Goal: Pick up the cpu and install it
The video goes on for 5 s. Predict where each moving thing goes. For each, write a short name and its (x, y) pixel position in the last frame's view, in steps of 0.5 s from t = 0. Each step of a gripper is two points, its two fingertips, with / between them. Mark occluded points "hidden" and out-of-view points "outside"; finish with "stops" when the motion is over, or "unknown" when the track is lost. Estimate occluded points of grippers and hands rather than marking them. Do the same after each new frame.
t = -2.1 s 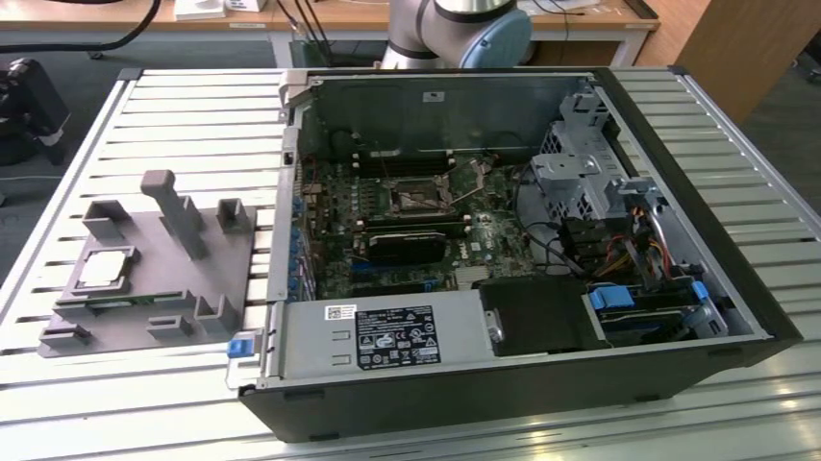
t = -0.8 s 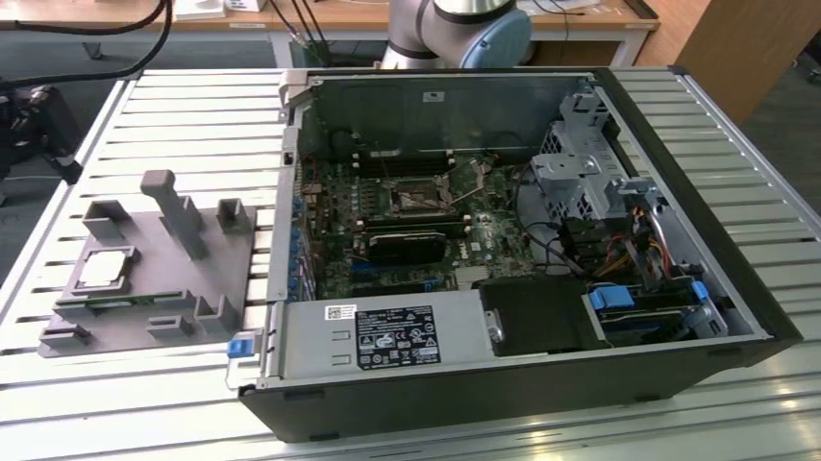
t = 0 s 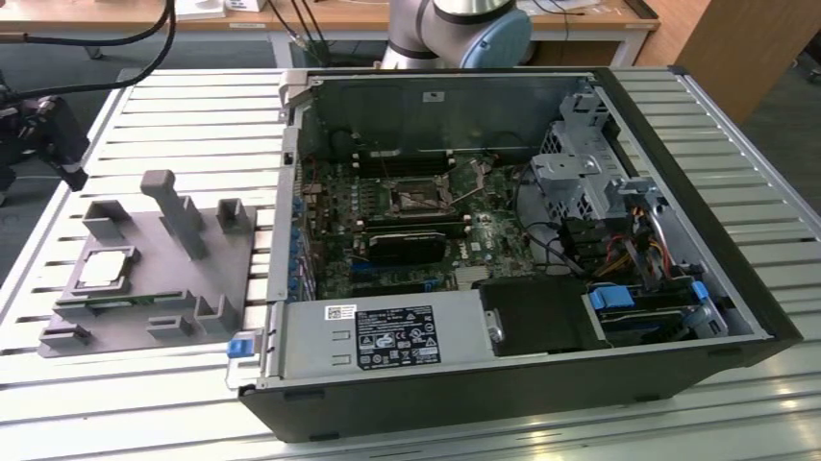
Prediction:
gripper: (81, 196)/(14, 196) (85, 202)/(19, 201) (89, 206)/(24, 206) (93, 212)/(29, 211) (96, 216)/(34, 216) (98, 220)/(35, 219) (99, 225)/(37, 224) (101, 229)/(39, 229) (104, 232)/(43, 232) (107, 235)/(47, 235) (110, 237)/(50, 237)

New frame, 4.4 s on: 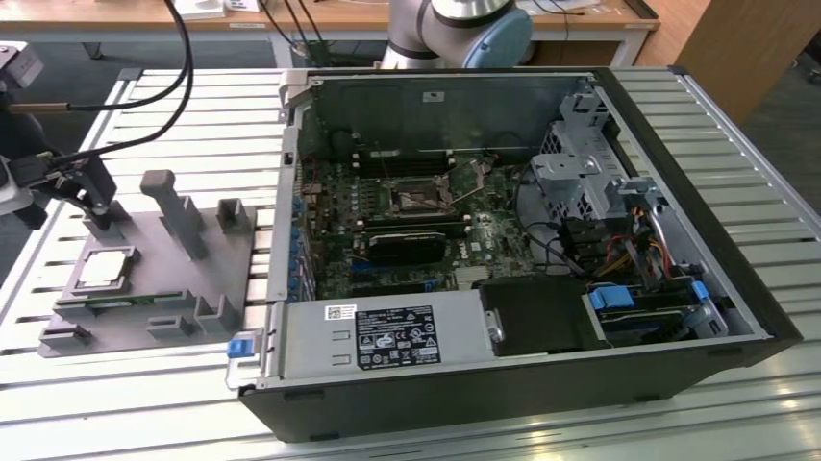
gripper: (107, 234)/(46, 234) (109, 237)/(49, 237) (112, 239)/(52, 239) (113, 241)/(54, 241) (115, 243)/(55, 243) (116, 246)/(58, 246) (117, 252)/(58, 252) (116, 257)/(57, 257) stops

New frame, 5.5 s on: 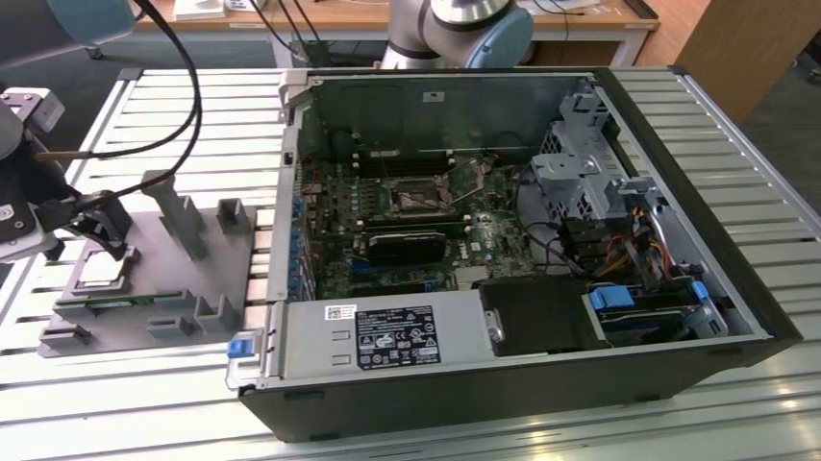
gripper: (122, 264)/(64, 265) (123, 266)/(66, 267) (125, 268)/(68, 269) (126, 269)/(68, 270) (127, 270)/(70, 271) (127, 271)/(71, 272) (128, 272)/(72, 273) stops

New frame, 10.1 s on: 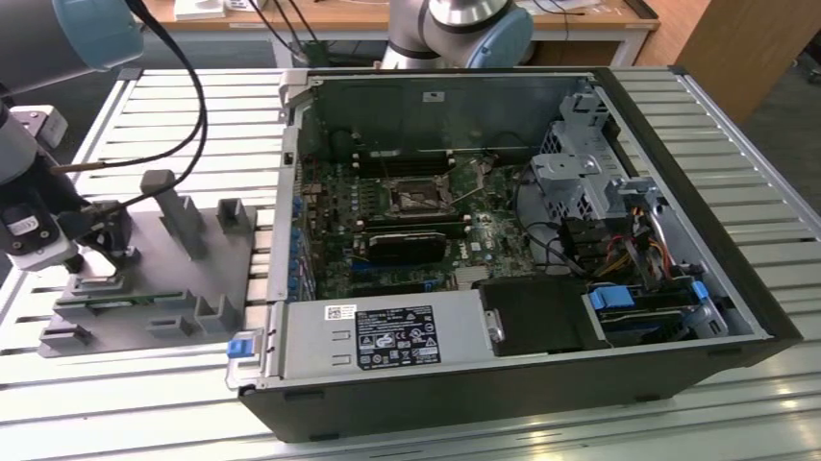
silver square CPU: (97, 264) (91, 257) (87, 253) (86, 252) (85, 250) (84, 249) (83, 248) (81, 246) (79, 244) stops
gripper: (121, 273)/(83, 276) (116, 267)/(76, 271) (111, 262)/(71, 266) (111, 262)/(71, 265) (110, 260)/(69, 264) (109, 260)/(69, 263) (108, 258)/(67, 261) (107, 257)/(66, 260) (105, 255)/(64, 258) stops

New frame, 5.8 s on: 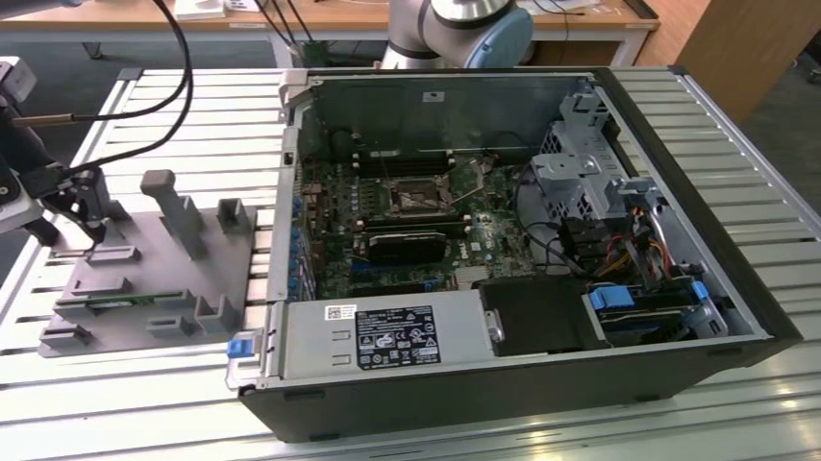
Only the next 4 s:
silver square CPU: (73, 237) (71, 234) (69, 232) (68, 229) (66, 225) (64, 222) (62, 218) (60, 214) (57, 210)
gripper: (100, 247)/(58, 250) (99, 244)/(57, 247) (97, 242)/(55, 245) (95, 239)/(53, 242) (93, 235)/(51, 239) (91, 232)/(48, 235) (89, 228)/(46, 231) (87, 224)/(44, 227) (85, 220)/(41, 223)

